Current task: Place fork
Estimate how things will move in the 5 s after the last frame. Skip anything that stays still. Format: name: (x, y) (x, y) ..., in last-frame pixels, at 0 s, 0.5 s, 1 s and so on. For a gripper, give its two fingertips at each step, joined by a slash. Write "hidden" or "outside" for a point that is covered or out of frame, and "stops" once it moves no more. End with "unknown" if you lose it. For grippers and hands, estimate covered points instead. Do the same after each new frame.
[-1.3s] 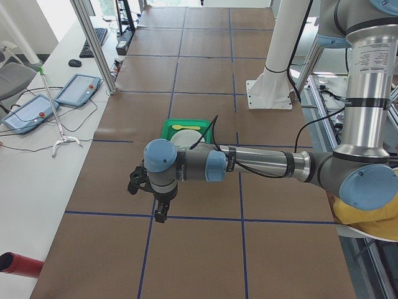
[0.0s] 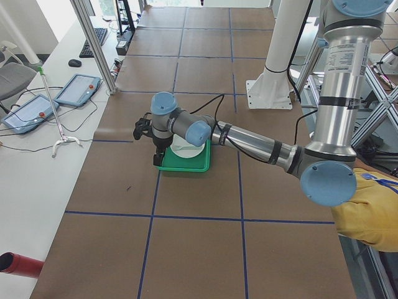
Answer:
pale plastic fork: (188, 148) (188, 148) (188, 148) (188, 148) (188, 148) (188, 148) (187, 148) (182, 154) (181, 160) (182, 164) (182, 164)
black robot gripper: (157, 166)/(159, 163) (174, 151)/(175, 148) (182, 150)/(183, 146) (189, 151)/(189, 147) (192, 152)/(192, 148) (192, 150)/(193, 148) (192, 150)/(192, 149) (188, 156)/(188, 154) (186, 163)/(187, 160) (182, 172)/(183, 169) (171, 183)/(172, 179)

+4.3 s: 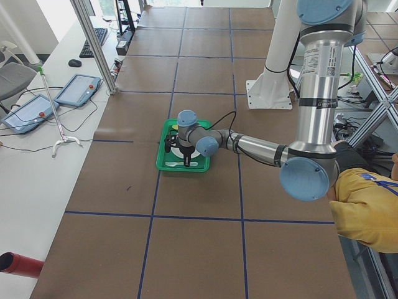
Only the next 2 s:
black robot gripper: (187, 167)/(187, 164) (175, 178)/(176, 175) (164, 189)/(165, 185) (159, 208)/(160, 204) (168, 225)/(169, 220)

